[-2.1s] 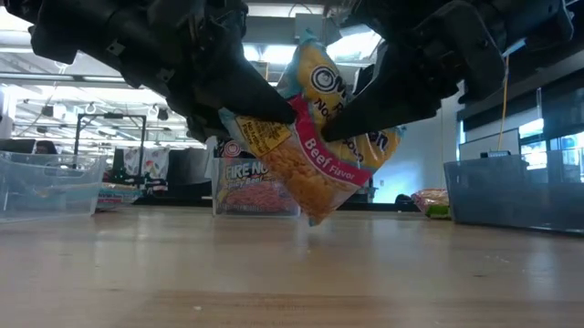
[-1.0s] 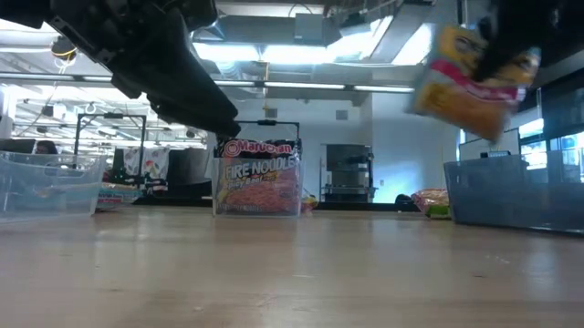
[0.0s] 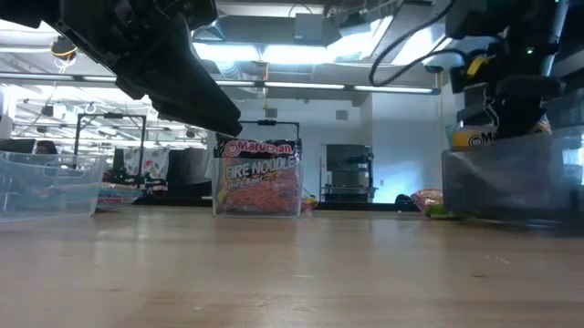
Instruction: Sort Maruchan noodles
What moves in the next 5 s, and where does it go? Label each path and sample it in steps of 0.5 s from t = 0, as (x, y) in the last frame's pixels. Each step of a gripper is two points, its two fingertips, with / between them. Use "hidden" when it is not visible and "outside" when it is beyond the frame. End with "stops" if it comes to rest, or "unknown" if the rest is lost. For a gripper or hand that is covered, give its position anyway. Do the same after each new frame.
yellow and blue beef ramen packet: (500, 161) (496, 144) (487, 141) (487, 144) (502, 155) (513, 164) (514, 165) (515, 166) (503, 164) stops
translucent plastic bin: (520, 178) (512, 189) (504, 189) (504, 190) (515, 190) (523, 190) (519, 190) (515, 190) (510, 190) stops
robot's left gripper: (241, 131)/(239, 119) (240, 132)/(238, 120) (241, 132)/(239, 121) (240, 132)/(238, 121) (241, 132)/(239, 121) (241, 131)/(239, 121) (242, 137)/(241, 127) (248, 148)/(248, 140) (340, 167)/(354, 164) (419, 178)/(443, 176) (413, 168)/(435, 165)
robot's right gripper: (501, 159)/(499, 158) (489, 137)/(488, 139) (480, 129)/(478, 133) (498, 146)/(499, 149) (539, 152)/(541, 152) (516, 167)/(511, 167) (531, 171)/(530, 172) (529, 162)/(529, 168) (496, 157)/(497, 163) (495, 157)/(495, 163) (503, 156)/(501, 162)

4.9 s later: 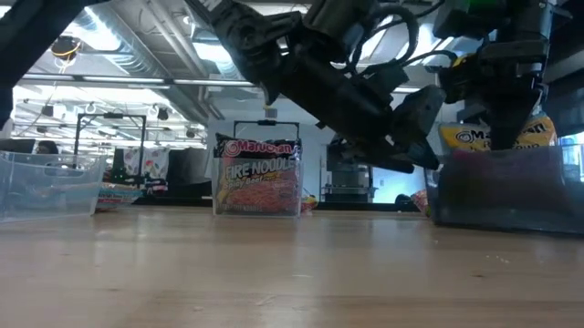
yellow and blue beef ramen packet: (499, 164) (500, 164) (502, 164) (506, 166) (520, 173) (521, 174) (522, 174) (521, 175) (516, 177) (510, 179) (509, 181)
translucent plastic bin: (509, 189) (513, 184) (517, 179) (525, 178) (541, 189) (534, 190) stops
robot's left gripper: (415, 169)/(438, 166) (411, 162)/(432, 158) (413, 156)/(432, 152) (424, 153)/(444, 147) (439, 154)/(463, 147) (464, 150)/(488, 139) (424, 164)/(444, 164) (482, 179)/(509, 175) (482, 190)/(510, 188) (487, 192)/(515, 190) (488, 193)/(517, 192)
robot's right gripper: (498, 157)/(498, 163) (505, 158)/(501, 162) (486, 155)/(481, 159) (501, 164)/(498, 166) (514, 167)/(511, 168) (515, 167)/(512, 169) (514, 167)/(510, 168) (512, 167)/(509, 168) (515, 167)/(508, 167) (500, 154)/(496, 151) (490, 153)/(486, 149)

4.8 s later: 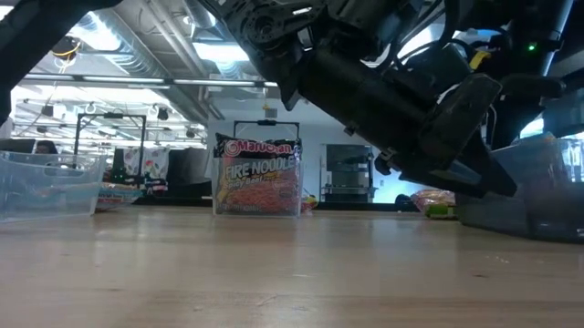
yellow and blue beef ramen packet: hidden hidden hidden hidden hidden hidden hidden hidden (566, 228) (552, 228) (529, 228)
robot's left gripper: (488, 193)/(516, 192) (487, 195)/(515, 194) (486, 195)/(514, 194) (437, 179)/(456, 186) (371, 154)/(380, 172) (297, 150)/(299, 168) (292, 151)/(295, 167) (294, 151)/(296, 167) (296, 151)/(299, 167) (297, 150)/(301, 166) (390, 86)/(417, 68)
robot's right gripper: (492, 153)/(488, 150) (484, 151)/(480, 146) (477, 138)/(474, 136) (513, 117)/(504, 127) outside outside outside outside outside outside/(535, 194) outside/(556, 194)

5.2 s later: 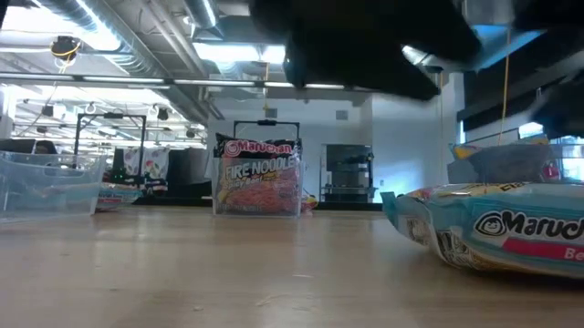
yellow and blue beef ramen packet: (520, 229) (486, 225) (452, 222) (446, 225) (416, 237) (412, 240) (409, 243) (412, 244) (395, 221) (371, 183) (384, 203)
robot's left gripper: (438, 95)/(475, 59) (342, 161)/(356, 160) (278, 108)/(282, 104) (338, 164)/(344, 172) (270, 199)/(263, 214) (267, 166)/(256, 178) (273, 166)/(259, 186) (271, 215)/(257, 234) (266, 221)/(249, 242) (286, 190)/(274, 211) (288, 187)/(277, 209)
robot's right gripper: outside outside outside/(514, 165) (439, 121)/(431, 157) (417, 139)/(415, 165) (455, 108)/(442, 169) (482, 196)/(472, 249) (446, 216)/(441, 266) (395, 165)/(398, 234) (335, 105)/(353, 190) (351, 142)/(364, 201)

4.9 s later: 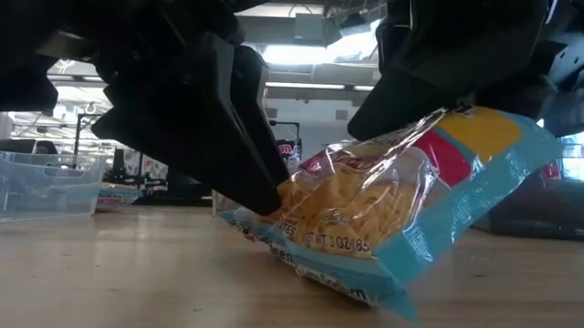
yellow and blue beef ramen packet: (506, 182) (506, 182) (506, 182) (506, 182) (506, 182) (508, 183) (512, 183) (505, 183) (493, 183) (488, 183) (485, 183)
translucent plastic bin: (524, 190) (524, 190) (524, 190) (524, 190) (524, 190) (529, 191) (535, 191) (528, 191) (518, 190) (513, 191) (510, 191)
yellow and blue beef ramen packet: (388, 204) (369, 197) (427, 154) (485, 111) (533, 106) (554, 149) (554, 168) (540, 171) (526, 170) (517, 177) (512, 183)
robot's left gripper: (289, 187)/(277, 208) (266, 154)/(248, 166) (189, 180)/(150, 198) (205, 198)/(179, 212) (215, 191)/(194, 204) (217, 190)/(196, 204) (220, 188)/(199, 200) (221, 187)/(199, 200) (222, 187)/(200, 200) (215, 193)/(189, 205) (220, 190)/(195, 200)
robot's right gripper: (349, 138)/(365, 205) (355, 157)/(359, 187) (403, 103)/(399, 125) (501, 36)/(489, 53) (538, 93)/(527, 98) (560, 128)/(547, 130) (579, 161)/(565, 162) (540, 157)/(525, 157) (528, 157)/(515, 156) (510, 159)/(496, 157) (512, 155)/(502, 156)

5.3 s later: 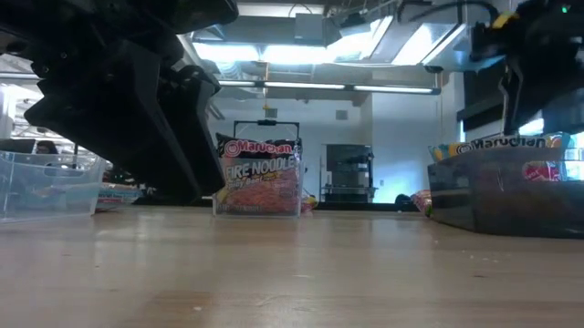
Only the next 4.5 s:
yellow and blue beef ramen packet: (106, 196) (106, 196) (106, 196) (106, 196) (106, 196) (105, 196) (106, 194) (105, 192) (122, 183) (142, 167)
robot's left gripper: (221, 189)/(197, 200) (245, 167)/(236, 177) (221, 123)/(213, 120) (141, 112)/(155, 121) (119, 164)/(138, 172) (108, 193)/(128, 201) (114, 193)/(122, 198) (118, 193)/(120, 195) (136, 183)/(136, 183) (175, 158)/(175, 158)
robot's right gripper: (515, 126)/(507, 133) (400, 43)/(402, 68) outside/(361, 12) outside/(364, 17) outside/(367, 38) (383, 5)/(365, 45) (383, 5)/(365, 45) (382, 7)/(365, 47) (379, 11)/(364, 49) (379, 12)/(364, 50)

